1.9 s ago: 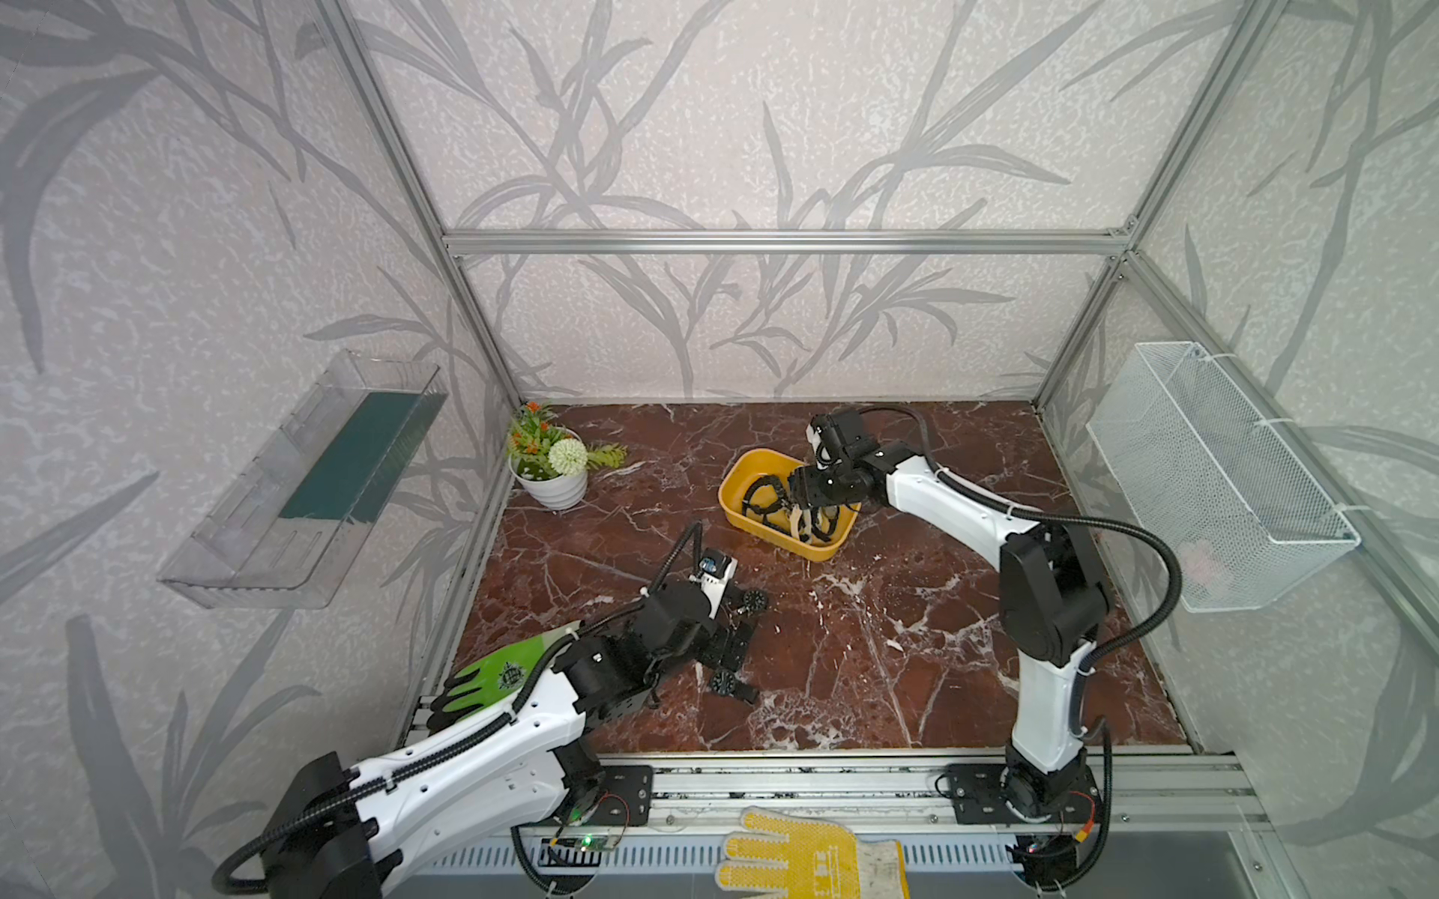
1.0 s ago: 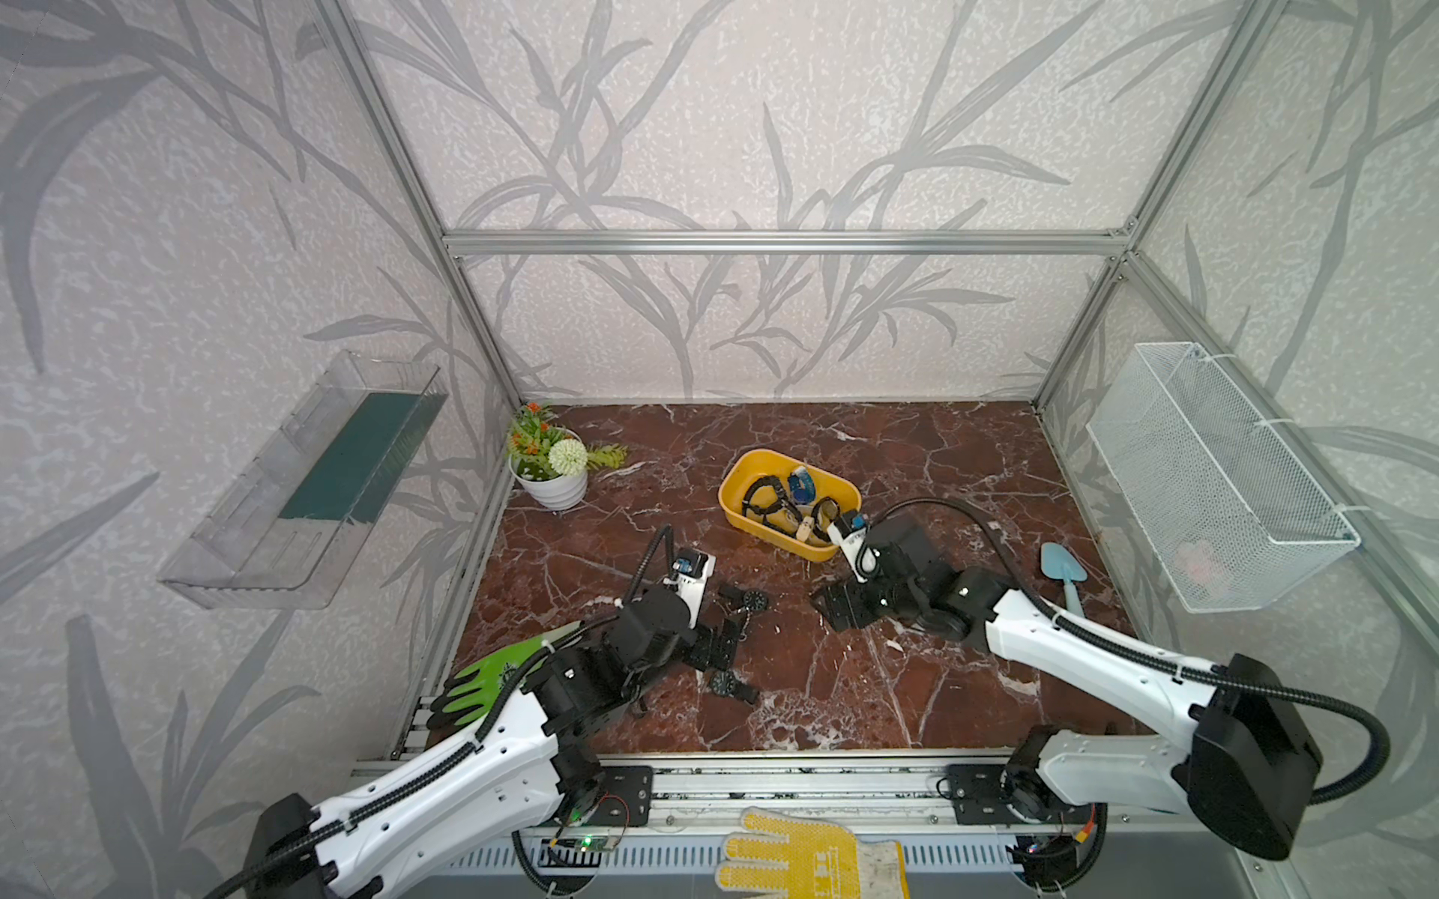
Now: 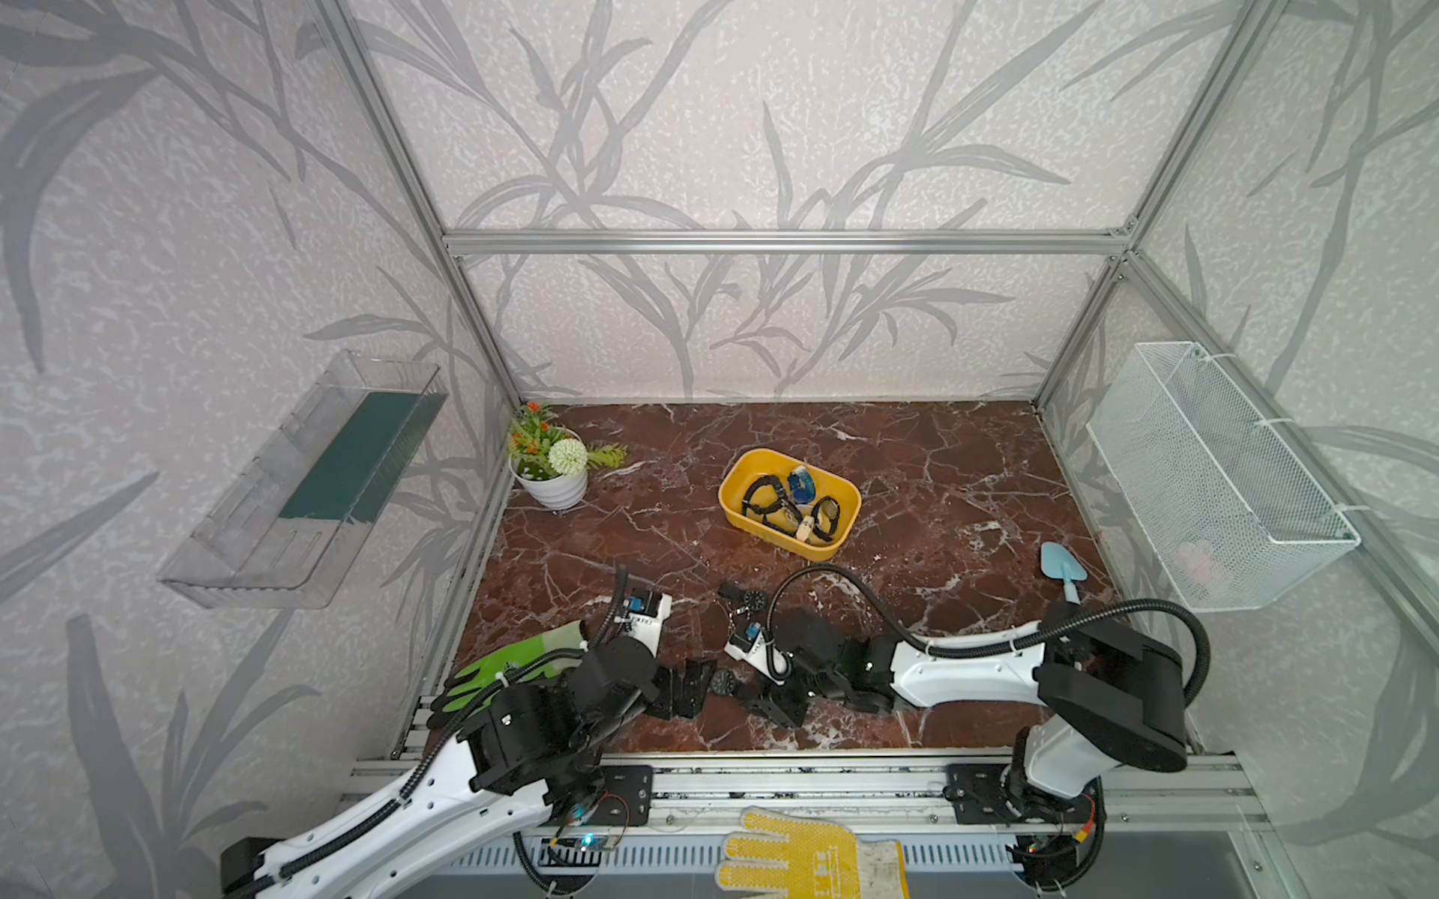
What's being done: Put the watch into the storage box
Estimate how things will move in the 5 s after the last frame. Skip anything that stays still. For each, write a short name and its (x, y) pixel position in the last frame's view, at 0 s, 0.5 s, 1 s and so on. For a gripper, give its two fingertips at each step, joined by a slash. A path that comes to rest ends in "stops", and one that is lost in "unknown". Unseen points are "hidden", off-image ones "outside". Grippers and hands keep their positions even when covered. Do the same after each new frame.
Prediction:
black wristwatch: (733, 685) (733, 685) (733, 685) (746, 666) (778, 592) (801, 531) (792, 521) stops
left gripper: (713, 665)/(697, 715) (706, 662)/(692, 713) (702, 657)/(689, 711) (705, 653)/(691, 709) (723, 648)/(707, 701) (744, 642)/(730, 686) (760, 635)/(742, 676) (751, 618)/(736, 657) (717, 607)/(708, 647) (731, 636)/(715, 672) (747, 620)/(733, 659)
right gripper: (742, 697)/(776, 726) (733, 691)/(767, 721) (736, 687)/(764, 716) (756, 671)/(772, 689) (784, 597)/(800, 615) (800, 532)/(814, 552) (792, 523)/(807, 545) (799, 530)/(815, 558) (801, 587)/(825, 627) (794, 647)/(823, 690) (791, 643)/(823, 688)

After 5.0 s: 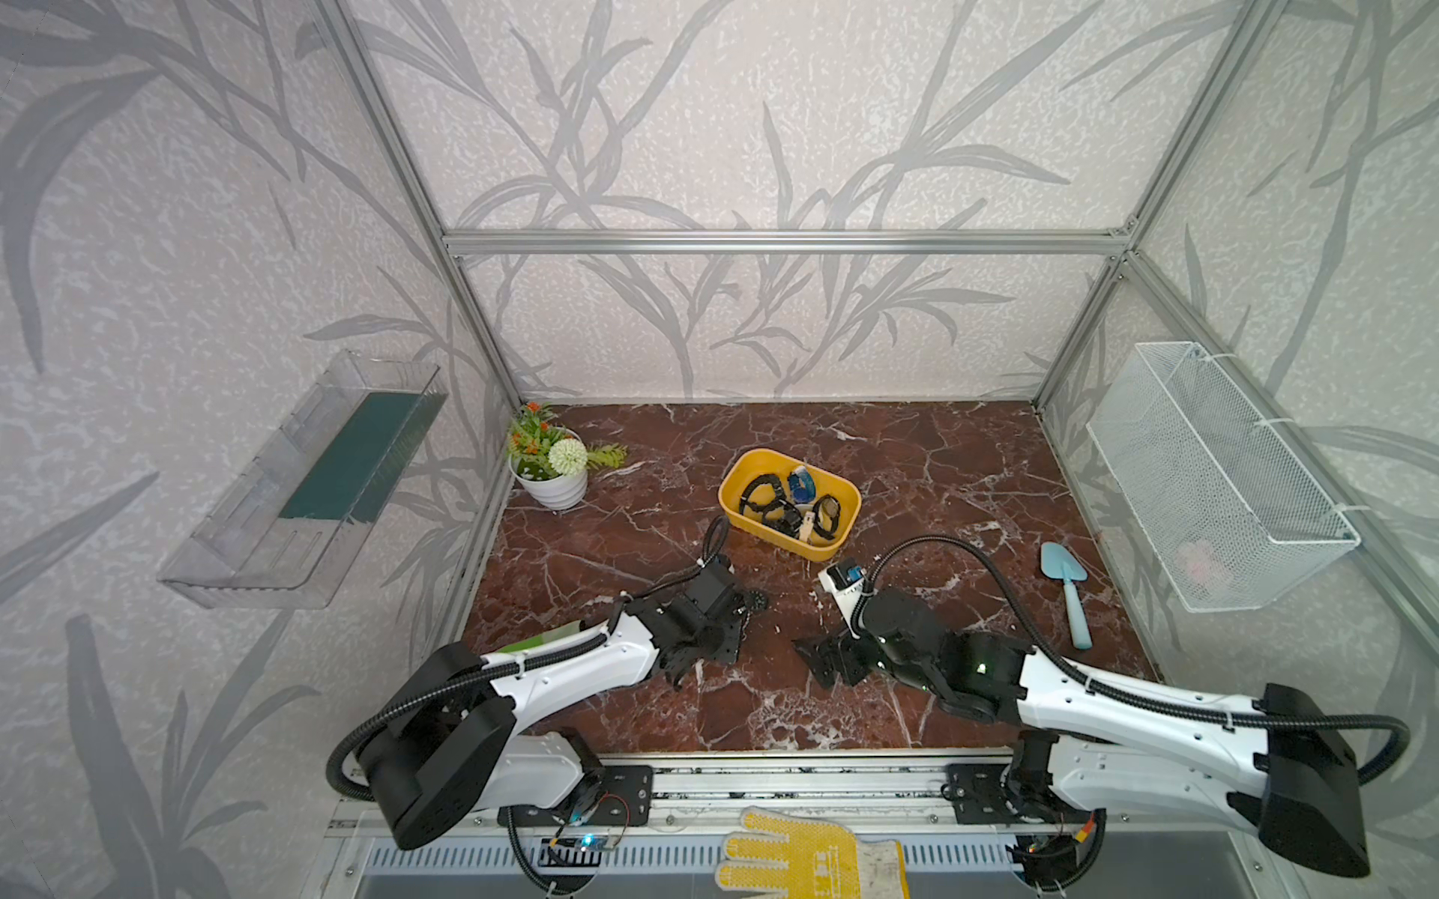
left gripper: (747, 620)/(733, 659) (754, 609)/(740, 647) (760, 601)/(745, 639) (762, 595)/(746, 634) (760, 593)/(744, 632) (766, 564)/(755, 600) (811, 497)/(795, 533) (812, 494)/(797, 528) (810, 500)/(796, 530) (812, 478)/(801, 516) (754, 516)/(745, 561)
right gripper: (791, 643)/(823, 688) (789, 643)/(819, 688) (785, 645)/(814, 689) (782, 647)/(812, 690) (780, 645)/(812, 690) (789, 635)/(818, 679) (808, 628)/(833, 675) (819, 618)/(840, 663) (823, 612)/(843, 657) (823, 602)/(843, 647) (805, 593)/(822, 636)

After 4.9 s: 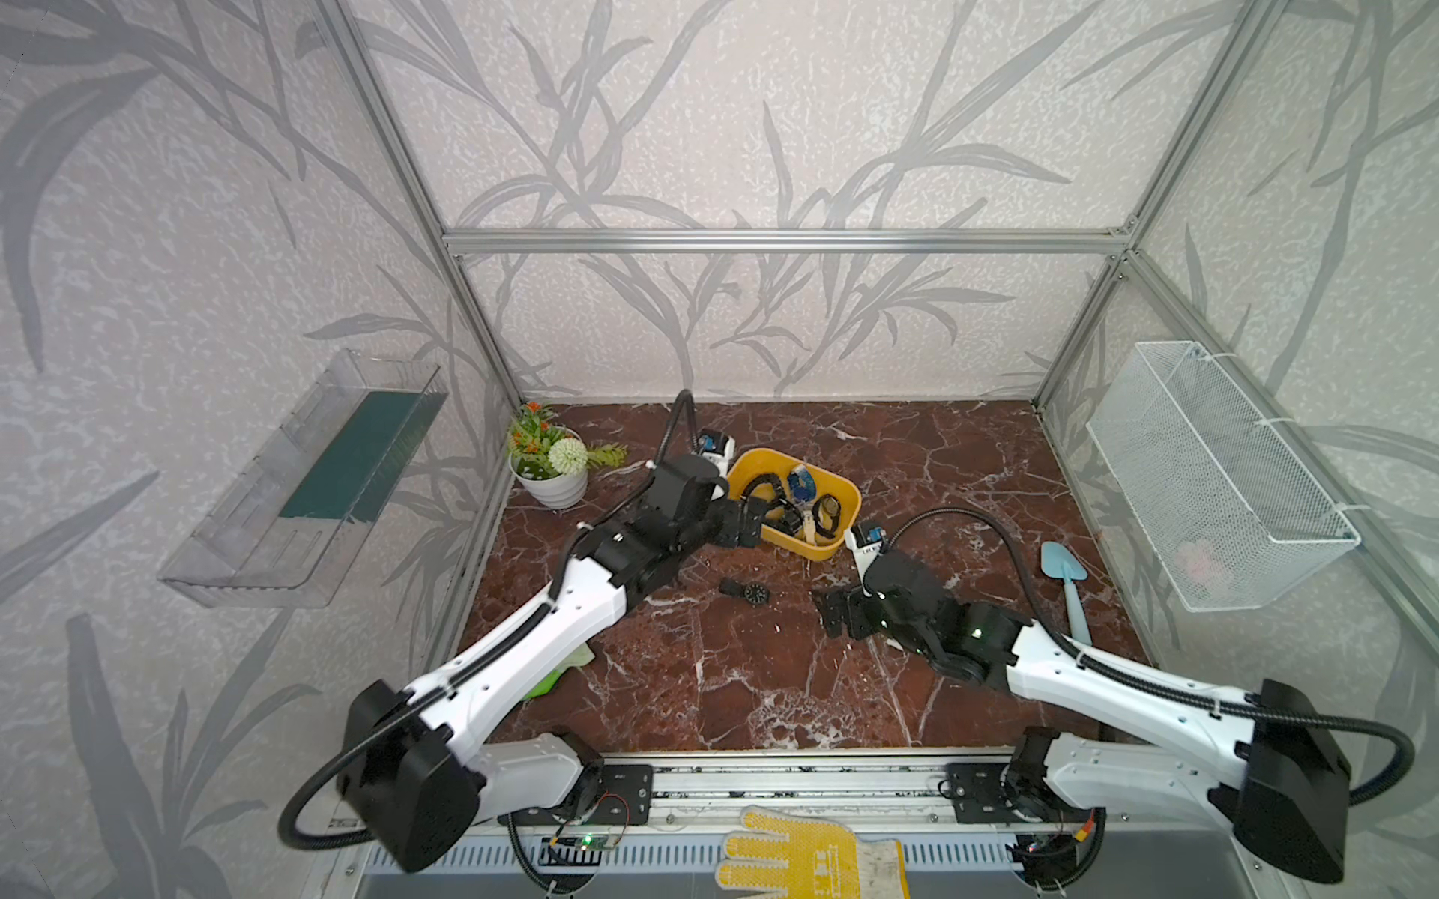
black wristwatch: (744, 591) (744, 591) (744, 591) (744, 591) (742, 589) (747, 571) (752, 553) (761, 512) stops
left gripper: (764, 503)/(755, 546) (693, 594)/(686, 648) (695, 601)/(688, 654) (697, 609)/(690, 661) (697, 609)/(690, 661) (704, 608)/(696, 660) (712, 607)/(701, 659) (718, 607)/(706, 657) (719, 605)/(708, 656) (716, 594)/(705, 648) (697, 566)/(689, 611)
right gripper: (814, 593)/(830, 636) (748, 593)/(773, 635) (734, 592)/(760, 626) (719, 591)/(747, 616) (724, 589)/(744, 609) (731, 570)/(748, 590) (739, 551)/(753, 571) (751, 505)/(765, 523) (753, 499)/(769, 517) (750, 475)/(766, 502) (855, 508)/(863, 540)

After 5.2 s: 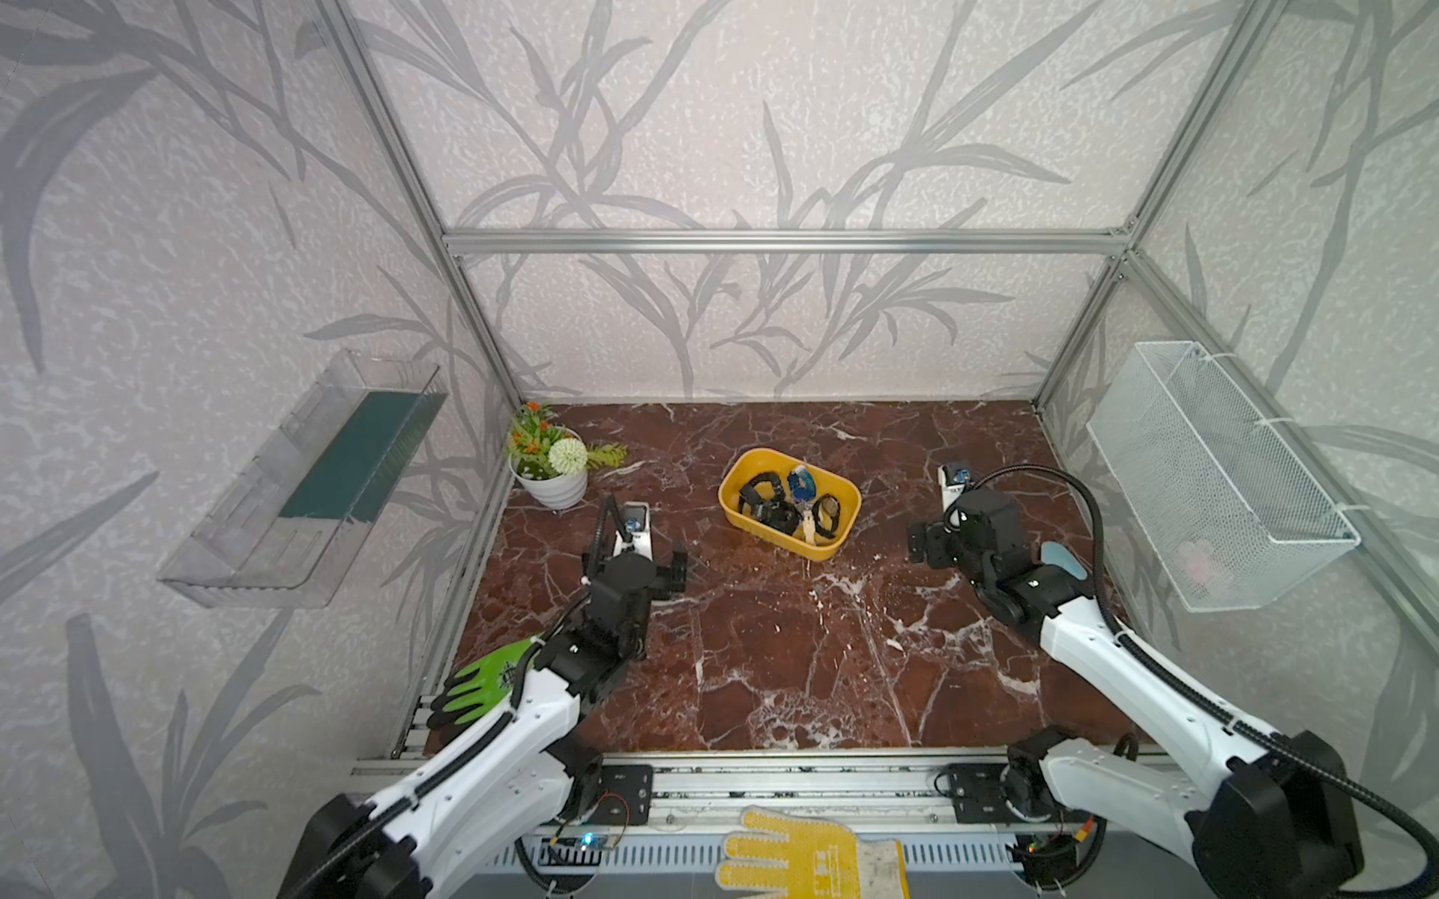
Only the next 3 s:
left gripper: (688, 553)/(681, 593) (625, 542)/(627, 578) (630, 521)/(632, 557) stops

